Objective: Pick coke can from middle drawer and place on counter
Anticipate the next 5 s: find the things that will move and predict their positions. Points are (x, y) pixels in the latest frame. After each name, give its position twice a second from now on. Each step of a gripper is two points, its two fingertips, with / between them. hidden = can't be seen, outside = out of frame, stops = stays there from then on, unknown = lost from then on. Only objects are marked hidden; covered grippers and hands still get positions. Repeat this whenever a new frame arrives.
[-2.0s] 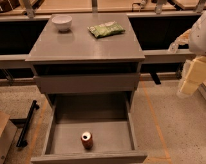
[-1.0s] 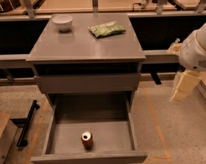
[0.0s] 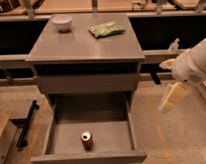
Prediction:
robot gripper with yellow fingers: (162, 111)/(159, 66) (141, 117)/(141, 76) (131, 121)/(133, 83) (126, 125)/(129, 87) (118, 127)/(123, 92) (110, 131)/(114, 97) (107, 132)/(111, 99) (108, 133)/(109, 100) (109, 135)/(108, 102) (106, 137)/(103, 106) (103, 140)/(98, 110)

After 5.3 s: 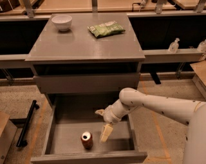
red coke can: (87, 140) (87, 140) (87, 140) (87, 140) (85, 139) (84, 137) (86, 130) (91, 119) (97, 104) (103, 79) (106, 65)
robot gripper with yellow fingers: (102, 142)/(95, 112) (96, 143)/(90, 114) (93, 145)/(87, 117) (89, 149)/(84, 121) (84, 149)/(79, 127) (81, 146)/(77, 129) (83, 137)/(79, 124) (87, 125)/(83, 114) (92, 110)/(88, 98) (96, 86)/(93, 71) (99, 73)/(96, 57)

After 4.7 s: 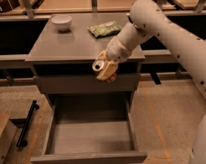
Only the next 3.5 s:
red coke can: (105, 70) (107, 62) (109, 53) (111, 46) (114, 41) (116, 38) (116, 37) (115, 36)
robot gripper with yellow fingers: (98, 78)/(95, 62) (100, 70)/(97, 54) (102, 61)/(99, 45) (104, 52)/(102, 37) (107, 45)/(107, 31) (108, 40)/(110, 27) (108, 37)/(111, 26) (107, 37)/(111, 26)

